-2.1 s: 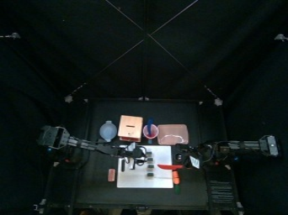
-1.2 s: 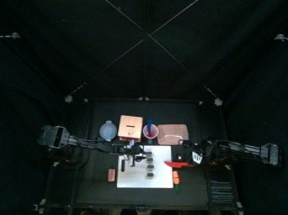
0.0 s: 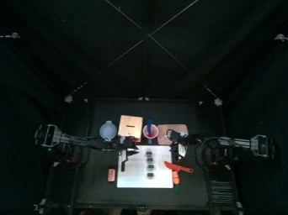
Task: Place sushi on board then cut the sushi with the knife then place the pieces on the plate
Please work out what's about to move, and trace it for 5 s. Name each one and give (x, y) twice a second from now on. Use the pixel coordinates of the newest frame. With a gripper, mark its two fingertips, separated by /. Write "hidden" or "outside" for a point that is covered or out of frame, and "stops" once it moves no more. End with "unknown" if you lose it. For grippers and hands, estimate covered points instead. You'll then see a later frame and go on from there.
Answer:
sushi roll piece: (149, 154) (149, 154) (149, 154) (149, 154) (149, 154) (151, 151) (158, 144) (164, 137) stops
left gripper: (139, 152)/(138, 149) (137, 151)/(136, 147) (135, 150)/(134, 146) stops
right gripper: (171, 156)/(170, 150) (161, 153)/(161, 147) (154, 155)/(154, 149) (149, 156)/(149, 151) (148, 156)/(148, 152) (150, 153)/(151, 149) (156, 145)/(157, 142) (162, 138)/(164, 135) (162, 140)/(164, 135) (158, 148)/(160, 143) (153, 159)/(154, 154)

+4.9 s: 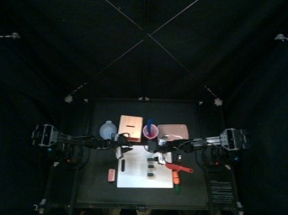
sushi roll piece: (150, 160) (151, 158) (153, 155) (156, 150) (166, 136) (171, 133) stops
right gripper: (153, 159)/(154, 154) (153, 158)/(153, 153) (152, 156)/(153, 152) (154, 151)/(155, 148) (164, 137)/(165, 134) (168, 134)/(171, 131) (169, 135)/(172, 130) (163, 146)/(166, 141) (157, 158)/(158, 152) (151, 166)/(152, 160) (149, 169)/(149, 164)

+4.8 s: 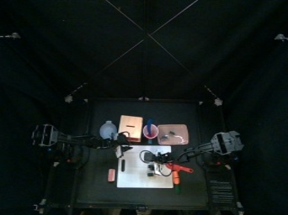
sushi roll piece: (151, 167) (151, 167) (164, 151) (175, 140) (177, 139) (177, 140) (177, 140) (177, 140) (177, 140) (177, 140) hidden
sushi roll piece: (150, 176) (150, 176) (150, 176) (150, 176) (150, 176) (150, 176) (150, 176) (150, 175) (151, 175) (151, 175) (160, 155)
right gripper: (149, 169)/(149, 164) (149, 168)/(149, 164) (163, 152)/(164, 149) (173, 141)/(175, 138) (174, 140)/(177, 136) (170, 146)/(173, 142) (161, 161)/(162, 156) (153, 174)/(153, 169) (151, 175)/(151, 171) (150, 176)/(150, 172) (158, 156)/(159, 152)

